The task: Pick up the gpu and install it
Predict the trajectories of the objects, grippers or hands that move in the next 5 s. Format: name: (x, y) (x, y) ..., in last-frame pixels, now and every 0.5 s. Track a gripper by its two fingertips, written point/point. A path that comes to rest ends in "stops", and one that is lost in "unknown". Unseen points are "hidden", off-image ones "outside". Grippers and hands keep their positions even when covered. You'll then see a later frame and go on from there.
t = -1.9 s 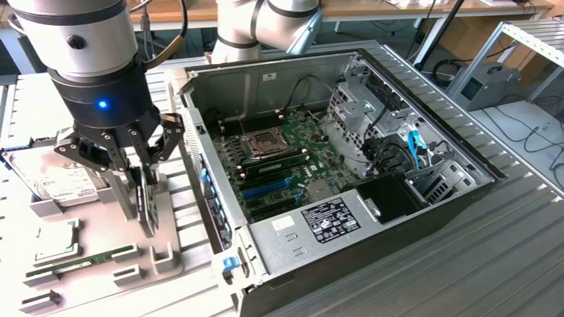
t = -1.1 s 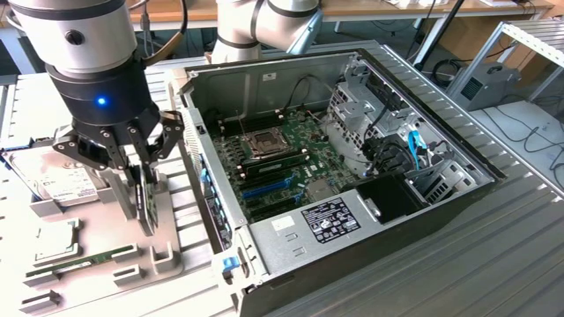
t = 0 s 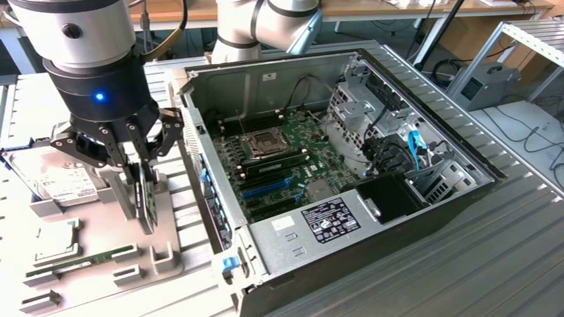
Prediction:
graphics card: (144, 192) (144, 191) (144, 190) (143, 189) (143, 188) (143, 187) (143, 186) (142, 185) stops

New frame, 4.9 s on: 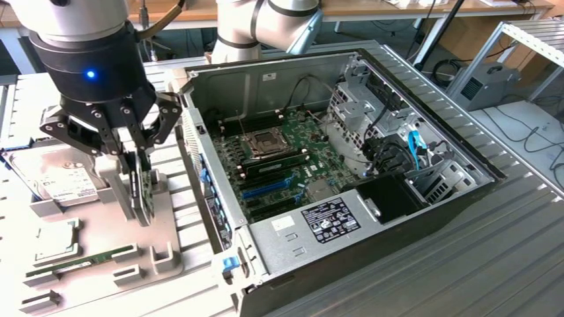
graphics card: (141, 181) (140, 181) (140, 180) (140, 178) (139, 177) (139, 176) (138, 175) (138, 174) (138, 173) (137, 171) (135, 166)
gripper: (146, 167)/(133, 170) (146, 166)/(132, 168) (146, 165)/(132, 167) (145, 164)/(131, 166) (145, 162)/(131, 165) (144, 161)/(130, 164) (144, 160)/(130, 163) stops

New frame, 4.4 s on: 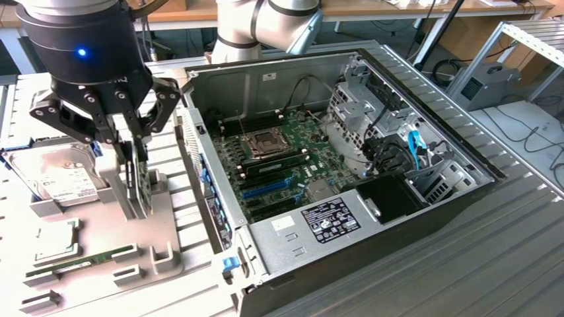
graphics card: (137, 173) (135, 167) (133, 161) (131, 155) (129, 150) (128, 146) (127, 144) (126, 143) stops
gripper: (143, 157)/(129, 160) (143, 157)/(128, 159) (142, 153)/(127, 156) (138, 143)/(123, 146) (135, 132)/(119, 135) (134, 130)/(118, 133) (134, 128)/(117, 131) (133, 127)/(117, 130) stops

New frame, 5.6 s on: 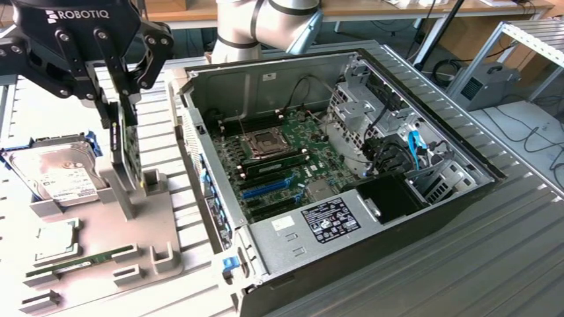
graphics card: (124, 138) (124, 137) (124, 135) (126, 135) (127, 134) (129, 134) (133, 133) (137, 132) (141, 132) (145, 131) (148, 130)
gripper: (131, 122)/(115, 124) (131, 120)/(114, 123) (130, 118)/(113, 121) (130, 118)/(113, 120) (132, 117)/(115, 120) (135, 117)/(118, 119) (139, 116)/(123, 119) (143, 115)/(127, 118) (148, 115)/(131, 117) (151, 114)/(135, 116) (154, 113)/(138, 116)

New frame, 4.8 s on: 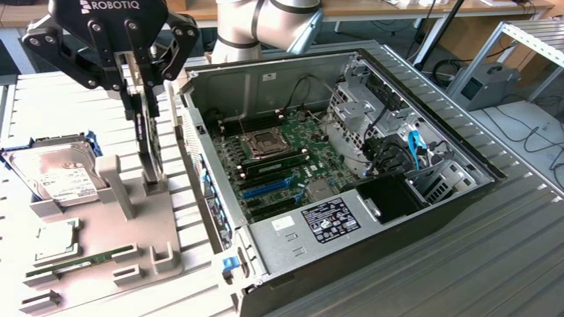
graphics card: (147, 130) (150, 130) (154, 129) (157, 129) (160, 128) (164, 127) (167, 126) (171, 126) (174, 125) (178, 124) (181, 124)
gripper: (153, 114)/(137, 116) (156, 113)/(140, 115) (160, 112)/(144, 115) (163, 112)/(147, 114) (166, 111)/(150, 114) (169, 111)/(153, 113) (173, 110)/(158, 112) (176, 109)/(161, 112) (180, 109)/(165, 111) (183, 108)/(168, 110) (187, 108)/(172, 110)

